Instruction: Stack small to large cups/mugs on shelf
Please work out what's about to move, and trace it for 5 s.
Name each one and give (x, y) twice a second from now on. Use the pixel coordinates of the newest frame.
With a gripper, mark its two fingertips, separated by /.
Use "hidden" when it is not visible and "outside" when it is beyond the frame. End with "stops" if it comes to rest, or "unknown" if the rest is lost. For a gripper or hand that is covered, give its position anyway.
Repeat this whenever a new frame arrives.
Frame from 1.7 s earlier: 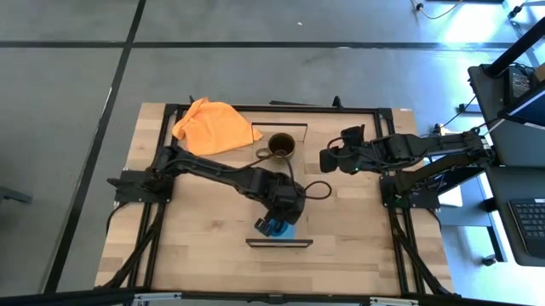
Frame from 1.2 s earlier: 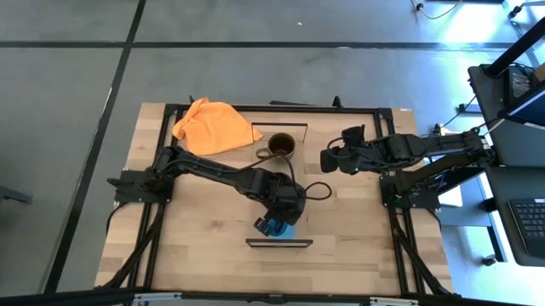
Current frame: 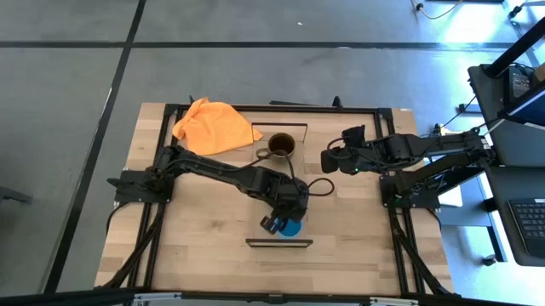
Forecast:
robot's left gripper: (295, 212)/(293, 215) (298, 203)/(296, 207) (285, 198)/(284, 202) (264, 207)/(264, 211) (258, 216)/(259, 220) (256, 217)/(257, 220) (257, 214)/(258, 218) (258, 212)/(259, 216) (260, 204)/(262, 207) (263, 195)/(265, 198) (269, 195)/(270, 198)
robot's right gripper: (327, 152)/(333, 151) (331, 157)/(337, 155) (321, 185)/(325, 184) (313, 203)/(313, 203) (304, 213)/(304, 213) (299, 221)/(299, 221) (295, 227)/(295, 227) (294, 227)/(294, 227) (293, 223)/(293, 223) (293, 219)/(294, 219) (293, 211)/(293, 211)

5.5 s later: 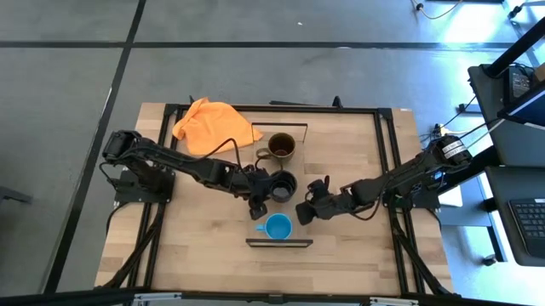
robot's left gripper: (269, 195)/(270, 198) (271, 201)/(272, 204) (254, 160)/(254, 163) (219, 160)/(217, 163) (217, 179)/(215, 183) (201, 205)/(197, 210) (189, 150)/(188, 154) (163, 151)/(161, 156) (160, 124)/(160, 128) (110, 96)/(110, 101) (156, 142)/(155, 147)
robot's right gripper: (296, 210)/(296, 210) (287, 196)/(287, 196) (300, 153)/(300, 153) (336, 171)/(335, 170) (322, 226)/(321, 225) (341, 213)/(340, 212) (350, 182)/(349, 181) (359, 163)/(358, 162) (379, 155)/(379, 154) (391, 139)/(391, 138) (377, 151)/(376, 150)

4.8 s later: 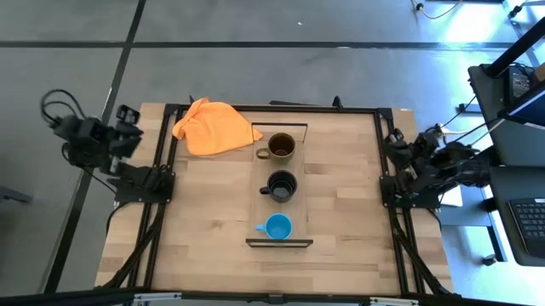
robot's left gripper: (142, 131)/(141, 136) (163, 153)/(160, 158) (168, 153)/(166, 157) (177, 138)/(176, 142) (206, 146)/(206, 149) (216, 156)/(216, 158) stops
robot's right gripper: (382, 146)/(381, 145) (374, 153)/(374, 152) (374, 155)/(374, 154) (371, 158)/(370, 157) (359, 167)/(358, 166) (350, 169)/(350, 168) (347, 176)/(347, 175) stops

